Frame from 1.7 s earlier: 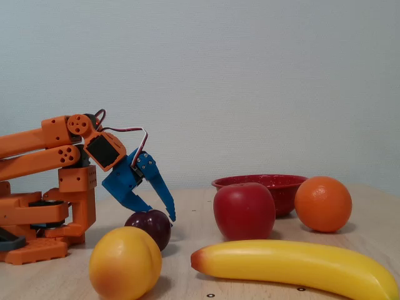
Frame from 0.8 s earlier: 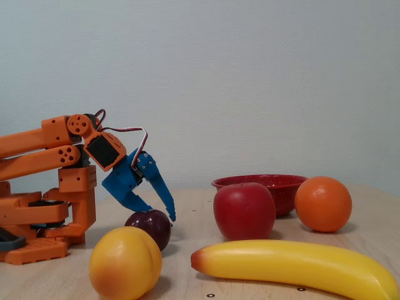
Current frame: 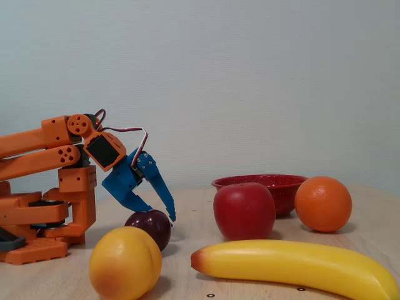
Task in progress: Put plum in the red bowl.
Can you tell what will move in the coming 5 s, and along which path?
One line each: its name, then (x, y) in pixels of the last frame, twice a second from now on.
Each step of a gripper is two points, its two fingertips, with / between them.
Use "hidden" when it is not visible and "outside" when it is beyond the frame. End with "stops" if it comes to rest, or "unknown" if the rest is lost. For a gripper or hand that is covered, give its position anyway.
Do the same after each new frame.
gripper: (164, 245)/(164, 245) (164, 245)/(164, 245) (167, 241)/(167, 241) (161, 228)/(161, 228) (156, 197)/(156, 197) (155, 173)/(155, 173) (133, 187)/(143, 185) (115, 195)/(169, 191) (106, 202)/(163, 203) (104, 209)/(164, 213) (106, 224)/(167, 229)

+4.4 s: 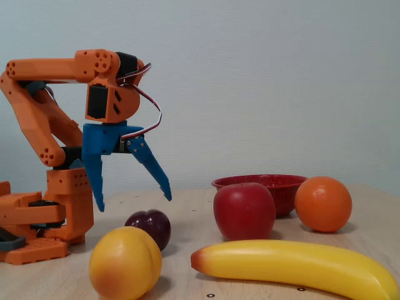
dark purple plum: (148, 232) (148, 232) (148, 232) (140, 230) (138, 230) (139, 230) (138, 230) (139, 230) (138, 230) (134, 230) (132, 229)
gripper: (102, 208)/(162, 212) (106, 222)/(167, 226) (107, 230)/(168, 235) (108, 237)/(168, 241) (109, 238)/(169, 242) (109, 239)/(168, 242) (109, 239)/(167, 242) (107, 241)/(163, 241) (106, 241)/(162, 241) (105, 244)/(151, 243) (105, 244)/(149, 244)

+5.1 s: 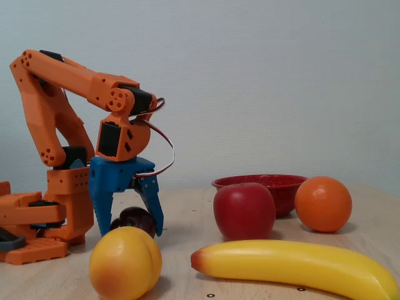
dark purple plum: (132, 229) (132, 229) (145, 199) (176, 160) (206, 121) (226, 134) (246, 147) (254, 162) (255, 179) (261, 190) (275, 192)
gripper: (105, 244)/(149, 244) (105, 244)/(149, 244) (118, 216)/(163, 215) (126, 191)/(171, 190) (193, 139)/(225, 128) (223, 137)/(241, 121) (241, 157)/(258, 140) (254, 185)/(271, 168) (256, 194)/(270, 179) (251, 198)/(268, 181) (254, 192)/(267, 177)

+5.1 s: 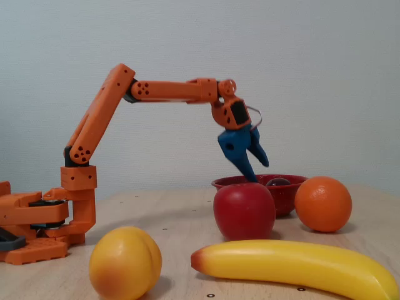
dark purple plum: (278, 193) (277, 193) (262, 192) (270, 192) (269, 193) (271, 193) (276, 193) stops
gripper: (254, 188)/(267, 173) (260, 168)/(262, 166) (257, 149)/(257, 149) (238, 134)/(238, 134) (196, 137)/(196, 137) (166, 166)/(166, 166) (157, 195)/(157, 195) (184, 226)/(184, 226) (183, 232)/(183, 232) stops

